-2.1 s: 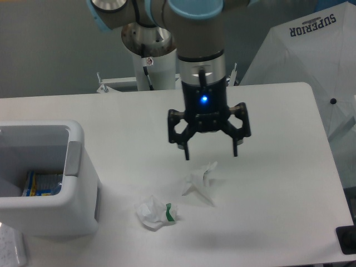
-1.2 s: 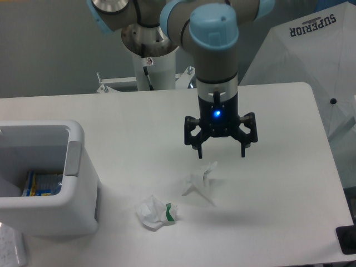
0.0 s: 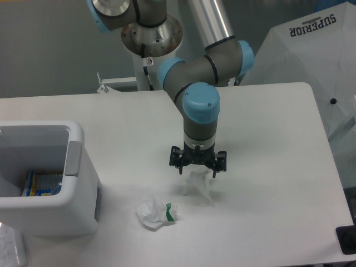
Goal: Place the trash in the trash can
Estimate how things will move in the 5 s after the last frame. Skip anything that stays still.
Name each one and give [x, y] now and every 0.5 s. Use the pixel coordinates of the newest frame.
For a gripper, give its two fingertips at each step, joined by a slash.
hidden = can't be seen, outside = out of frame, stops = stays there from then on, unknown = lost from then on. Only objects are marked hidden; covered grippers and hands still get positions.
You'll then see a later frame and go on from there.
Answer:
crumpled white wrapper: [200, 184] [200, 185] [213, 192] [200, 186] [134, 162] [43, 145] [24, 159] [40, 185] stops
gripper: [213, 175]/[182, 171] [203, 178]/[195, 177] [199, 179]/[199, 179] [202, 179]/[202, 179] [118, 143]/[118, 143] [24, 124]/[24, 124] outside [15, 137]/outside [141, 158]/[100, 146] [190, 186]/[157, 179] [190, 197]/[159, 194]

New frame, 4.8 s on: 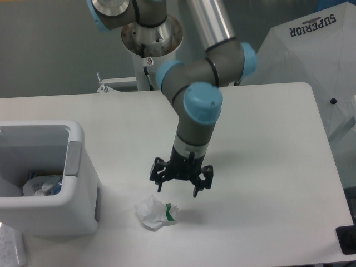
white wrapper with green stripe: [156, 213] [156, 213] [156, 213] [156, 213] [156, 213] [156, 213] [157, 213] [159, 217] [155, 220] [146, 221] [79, 187]
gripper: [195, 194]/[163, 189] [184, 198]/[154, 196] [187, 207]/[157, 204] [191, 209]/[169, 207] [189, 208]/[169, 207] [189, 210]/[170, 209] [183, 210]/[170, 209] [177, 209]/[175, 209] [182, 210]/[181, 210] [169, 203]/[168, 203] [103, 147]/[101, 146]

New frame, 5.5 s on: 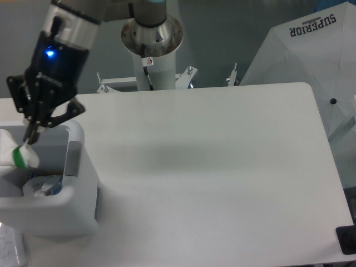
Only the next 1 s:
white wrapper with green stripe: [11, 153] [16, 169] [39, 183]
gripper: [26, 142]/[24, 141] [23, 145]/[18, 141] [45, 148]/[7, 125]

